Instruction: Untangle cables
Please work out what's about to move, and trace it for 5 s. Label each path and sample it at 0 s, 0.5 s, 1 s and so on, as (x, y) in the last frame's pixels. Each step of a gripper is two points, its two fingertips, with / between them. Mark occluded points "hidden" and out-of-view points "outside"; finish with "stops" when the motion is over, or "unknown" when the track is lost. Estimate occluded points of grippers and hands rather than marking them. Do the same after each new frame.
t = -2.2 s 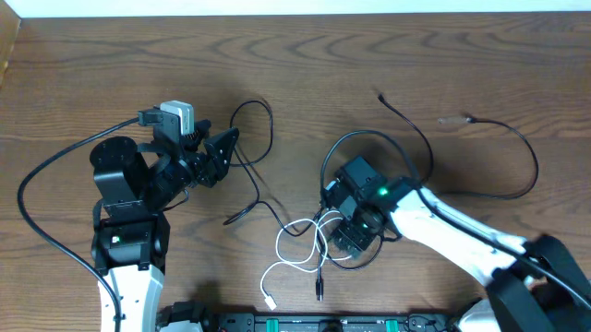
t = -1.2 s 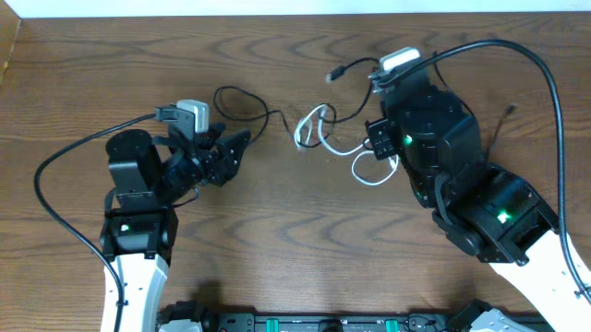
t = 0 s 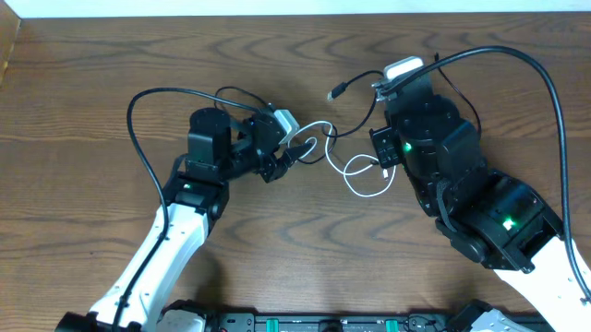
white cable: (342, 159) (341, 162) (331, 149) (309, 134) (280, 132) (249, 151) (252, 151) (262, 152) (268, 150) (295, 130) (370, 106)
long black cable: (300, 126) (300, 128) (314, 135) (332, 140) (331, 148) (281, 162) (277, 150) stops
short black cable: (448, 129) (448, 129) (451, 137) (456, 145) (454, 152) (427, 168) (434, 161) stops
robot's left gripper: (295, 120)/(310, 143) (304, 122)/(308, 127) (290, 98)/(291, 100) (189, 80)/(191, 81) (173, 82)/(176, 83) (174, 82)/(176, 83) (192, 85)/(194, 86) (233, 97)/(235, 98) (235, 97)/(236, 99) (210, 75)/(257, 117) (196, 70)/(246, 97)
robot's right gripper: (390, 97)/(390, 97) (379, 105)/(379, 105) (409, 122)/(409, 122) (504, 119)/(504, 119) (427, 109)/(489, 105) (372, 146)/(420, 121) (299, 190)/(321, 148) (266, 178)/(284, 130) (254, 143)/(268, 116) (287, 115)/(287, 115) (412, 52)/(412, 52)

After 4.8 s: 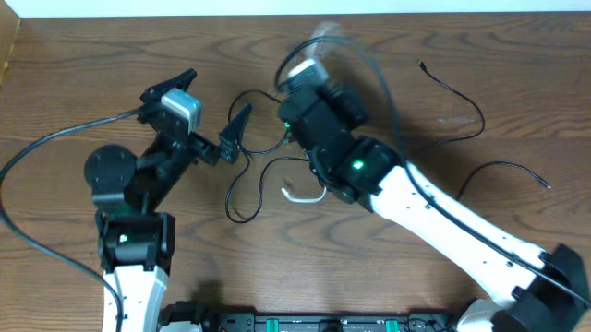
white cable: (316, 115) (452, 92) (517, 125) (571, 150) (584, 148) hidden (580, 194) (580, 194) (580, 194) (581, 195) (569, 193)
long black cable: (277, 150) (280, 150) (301, 150) (319, 150) (319, 150) (319, 150) (319, 150) (319, 150) (319, 150) (313, 145) (300, 119)
short black cable: (434, 161) (434, 161) (460, 172) (480, 180) (480, 180) (480, 180) (480, 180) (480, 180) (480, 180) (478, 166) (463, 132)
robot's left gripper: (196, 71)/(248, 103) (202, 73)/(248, 96) (204, 74)/(249, 96) (204, 76)/(249, 98) (204, 76)/(249, 98) (204, 76)/(249, 98) (205, 79)/(249, 100) (206, 83)/(250, 103) (203, 87)/(247, 104) stops
robot's right gripper: (342, 82)/(342, 82) (575, 29)/(575, 29) outside outside outside outside outside (466, 121)/(512, 139) (408, 137)/(452, 150) (423, 157)/(423, 157) (374, 68)/(374, 68)

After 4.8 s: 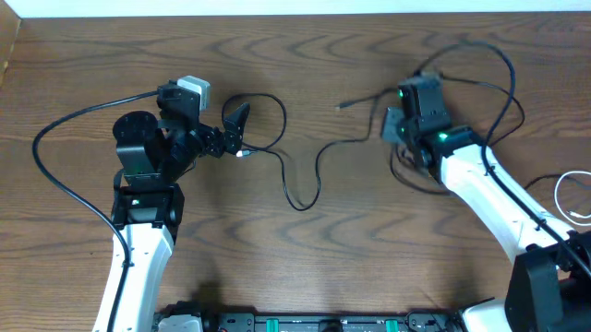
white cable: (582, 197) (550, 187) stops
long black cable: (307, 140) (291, 88) (276, 106) (268, 101) (266, 96) (266, 96) (266, 96) (266, 96) (268, 95) (274, 98) (289, 116)
short black cable: (476, 152) (443, 101) (440, 112) (436, 112) (434, 111) (434, 111) (434, 111) (434, 111) (434, 112) (437, 109) (415, 118)
robot's left gripper: (203, 87)/(247, 104) (213, 90)/(257, 109) (214, 89)/(257, 108) (214, 89)/(257, 108) (214, 89)/(257, 108) (214, 89)/(257, 108) (214, 89)/(257, 108) (214, 89)/(257, 108) (214, 89)/(257, 108) (214, 89)/(257, 108) (231, 89)/(271, 114)
robot's right gripper: (396, 114)/(396, 114) (347, 30)/(347, 30) (364, 110)/(412, 99) (340, 131)/(382, 121) (310, 136)/(345, 120) (316, 128)/(335, 118) (328, 117)/(344, 110) (330, 122)/(339, 118) (334, 122)/(334, 122) (341, 80)/(341, 80) (374, 47)/(374, 47)

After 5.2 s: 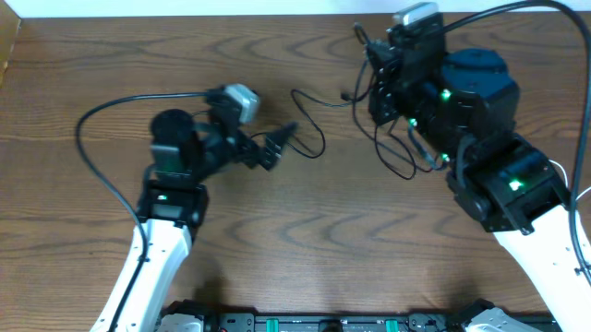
long black cable: (295, 125) (283, 133) (273, 134) (272, 134) (277, 117) (264, 117) (251, 126) (254, 128) (257, 130) (262, 136) (268, 145)
short black cable: (402, 125) (384, 129) (383, 138) (379, 147) (415, 150) (485, 164) (527, 178) (529, 182) (530, 187) stops
robot's left gripper: (267, 95)/(302, 128) (328, 103)/(353, 148) (344, 110)/(354, 127) (338, 108)/(339, 109) (258, 78)/(259, 79) (154, 72)/(156, 72) (152, 72)/(154, 72) (157, 72)/(159, 73) (176, 72)/(177, 72) (167, 69)/(187, 76) (165, 68)/(190, 77)
robot's right gripper: (365, 52)/(365, 52) (347, 71)/(347, 71) (333, 93)/(333, 93) (388, 81)/(388, 81) (543, 65)/(543, 65) outside outside outside outside (517, 127)/(570, 147) (475, 164)/(528, 172)

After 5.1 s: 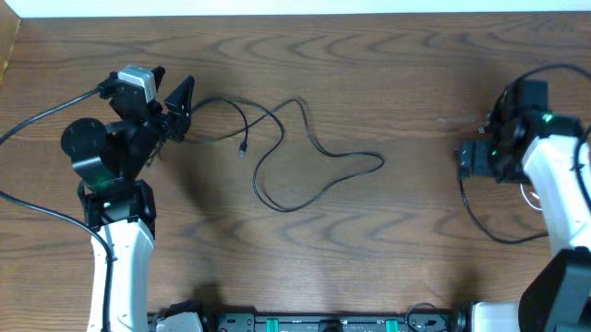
short black cable: (531, 189) (537, 187) (547, 183) (573, 157) (565, 170) (560, 180) stops
robot's left gripper: (164, 68)/(190, 77) (166, 68)/(191, 77) (167, 69)/(191, 77) (170, 70)/(191, 78) (170, 70)/(191, 77) (174, 81)/(199, 89) (134, 86)/(166, 84) (130, 88)/(162, 85) stops
robot's right gripper: (463, 170)/(513, 176) (459, 191)/(475, 192) (509, 160)/(509, 160) outside (558, 109)/outside (382, 146)/(420, 128) (321, 166)/(349, 133) (277, 145)/(302, 111) (268, 152)/(292, 120) (267, 157)/(293, 129) (281, 141)/(282, 141)

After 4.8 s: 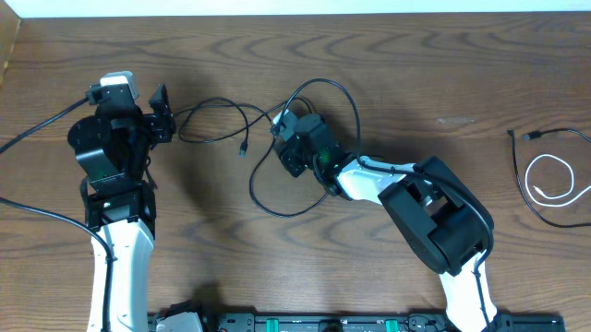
long black cable: (268, 149) (268, 149) (266, 149) (266, 149) (266, 149) (266, 149) (266, 149) (261, 152) (254, 155) (247, 160) (240, 168)
robot's right gripper: (276, 146)/(286, 137) (278, 142)/(282, 139) (253, 127)/(278, 109) (276, 123)/(305, 108) (271, 122)/(301, 104) (290, 119)/(322, 99) (287, 125)/(320, 104) (262, 136)/(294, 111) (252, 145)/(283, 118) (248, 156)/(277, 131) (252, 150)/(252, 150)

